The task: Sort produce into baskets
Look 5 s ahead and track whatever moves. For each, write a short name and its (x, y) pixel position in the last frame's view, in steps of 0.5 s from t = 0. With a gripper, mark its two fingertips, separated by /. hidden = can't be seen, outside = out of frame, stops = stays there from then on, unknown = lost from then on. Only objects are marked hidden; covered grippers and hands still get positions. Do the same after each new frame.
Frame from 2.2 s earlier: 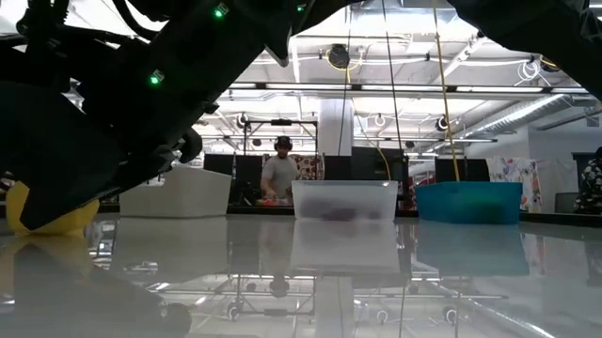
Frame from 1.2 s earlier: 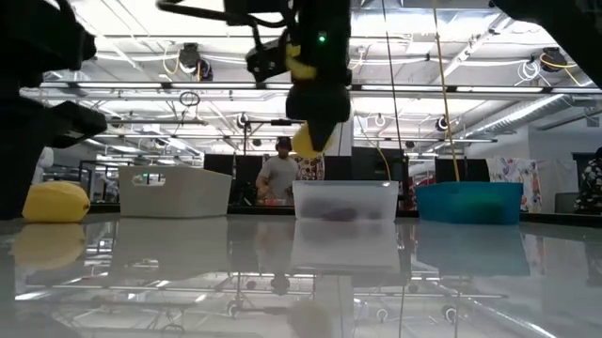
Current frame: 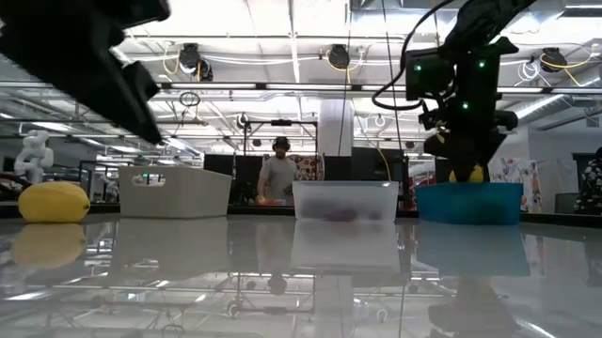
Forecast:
yellow lemon: (467, 177) (461, 189) hidden hidden hidden hidden hidden hidden hidden hidden hidden
yellow mango: (54, 202) (54, 202) (54, 202) (54, 202) (48, 202) (106, 174) (210, 125) (314, 77) (380, 77) (421, 109) (461, 141)
robot's left gripper: (155, 142)/(134, 129) (88, 127)/(76, 119) (62, 136)/(48, 138) (56, 167)/(34, 181) (68, 193)/(46, 205) (56, 220)/(31, 229) (82, 209)/(69, 209) (318, 51)/(320, 31) (428, 92)/(439, 76) (465, 142)/(480, 129) (474, 144)/(489, 134)
robot's right gripper: (464, 185)/(478, 175) (463, 171)/(477, 159) (415, 128)/(430, 126) (419, 112)/(433, 115) (421, 108)/(436, 112) (437, 87)/(451, 95) (450, 87)/(457, 117) (509, 228)/(491, 233) (478, 237)/(475, 232) (522, 251)/(504, 232) (507, 242)/(494, 223)

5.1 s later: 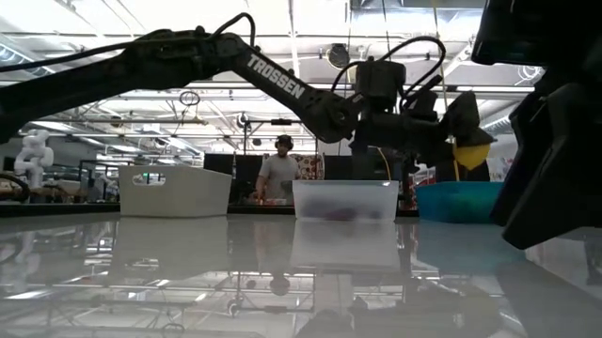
yellow mango: (469, 147) (467, 163) (464, 180) (462, 192) stops
robot's left gripper: (476, 146)/(494, 134) (478, 144)/(503, 127) (445, 125)/(467, 102) (376, 64)/(390, 49) outside (201, 31)/(197, 1) (173, 82)/(164, 55) (172, 104)/(163, 77) (174, 113)/(167, 88) (174, 112)/(165, 86) (174, 115)/(164, 93)
robot's right gripper: (506, 242)/(494, 223) (504, 240)/(496, 224) (473, 146)/(466, 153) outside outside outside (455, 52)/(455, 53) (462, 83)/(462, 83) (465, 119)/(465, 119) (462, 124)/(462, 124) (462, 125)/(462, 125)

